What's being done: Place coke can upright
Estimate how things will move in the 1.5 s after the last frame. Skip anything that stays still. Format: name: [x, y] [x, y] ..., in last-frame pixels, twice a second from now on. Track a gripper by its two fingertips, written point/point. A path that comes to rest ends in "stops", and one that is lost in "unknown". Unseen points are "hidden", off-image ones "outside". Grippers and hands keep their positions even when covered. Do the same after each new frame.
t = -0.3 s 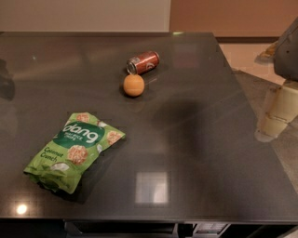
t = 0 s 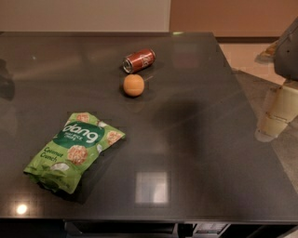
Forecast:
red coke can: [139, 61] [134, 58] [129, 55] [124, 52]
robot gripper: [263, 138]/[258, 60] [253, 126]/[248, 54] [239, 114]/[235, 48] [224, 103]/[220, 43]

